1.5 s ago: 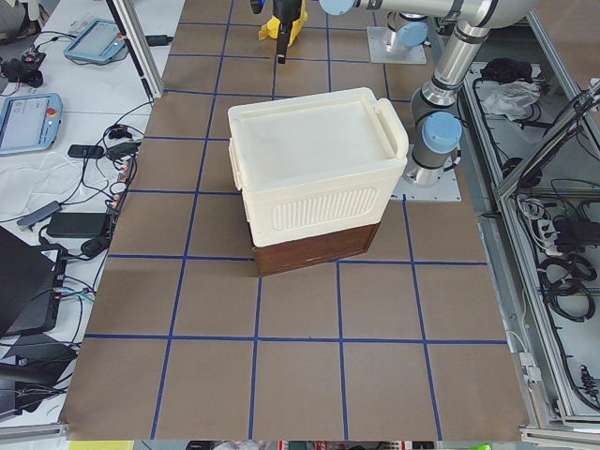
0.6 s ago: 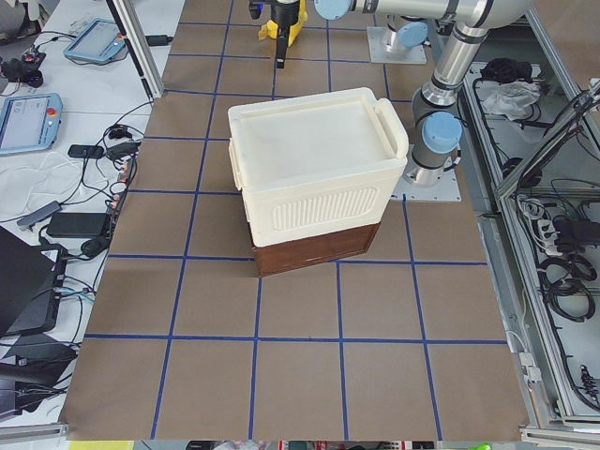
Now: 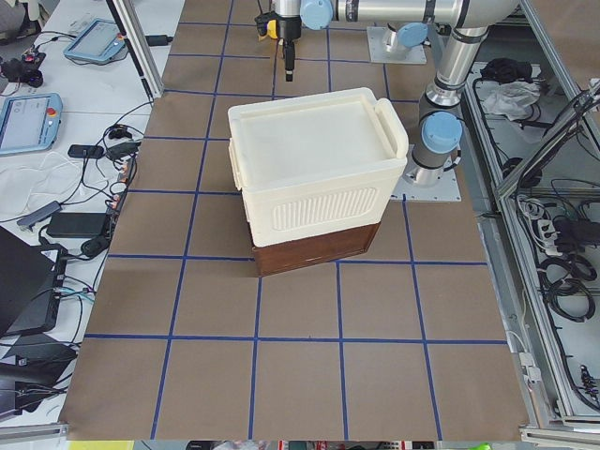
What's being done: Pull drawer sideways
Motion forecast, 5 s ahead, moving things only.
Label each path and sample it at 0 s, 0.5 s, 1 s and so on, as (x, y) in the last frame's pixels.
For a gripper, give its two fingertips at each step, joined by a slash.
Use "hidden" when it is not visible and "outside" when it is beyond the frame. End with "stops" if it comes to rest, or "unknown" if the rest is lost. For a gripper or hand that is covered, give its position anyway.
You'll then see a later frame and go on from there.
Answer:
black two-finger gripper: (289, 82)/(291, 76) (286, 103)/(291, 98) (283, 124)/(291, 120) (280, 137)/(290, 135) (277, 144)/(288, 142) (275, 149)/(287, 147) (274, 153)/(286, 151) stops

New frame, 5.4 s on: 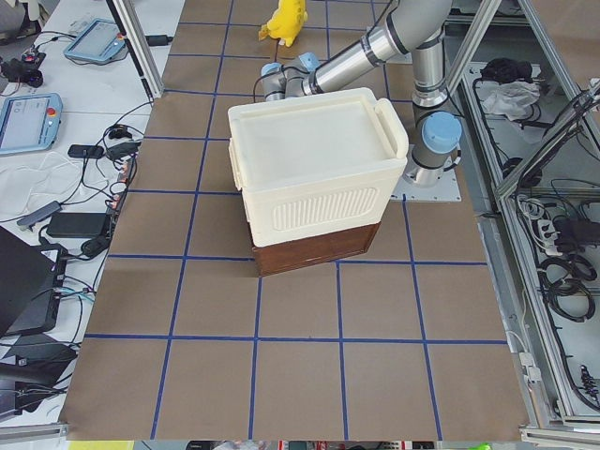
black two-finger gripper: (272, 156)/(284, 154) (271, 154)/(283, 152) (269, 153)/(282, 151) (269, 149)/(282, 148) (270, 145)/(282, 143) (270, 141)/(282, 139) (270, 137)/(282, 135) (269, 133)/(281, 131) stops

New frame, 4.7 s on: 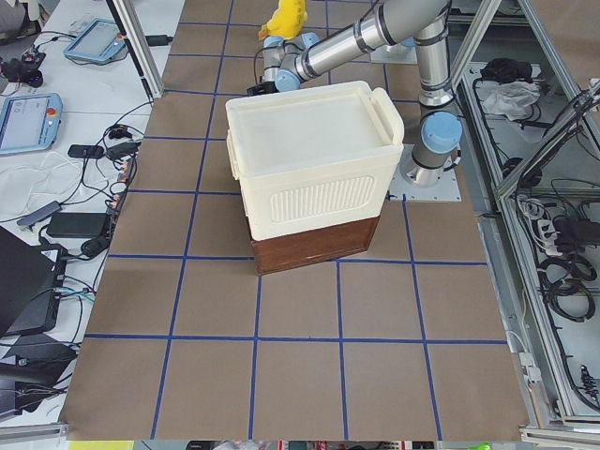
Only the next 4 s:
black two-finger gripper: (270, 131)/(282, 129) (270, 129)/(283, 128) (271, 127)/(283, 126) (271, 115)/(283, 114) (272, 93)/(282, 92) (275, 84)/(282, 82) (279, 79)/(283, 75) (282, 73)/(283, 68) (285, 72)/(286, 68)

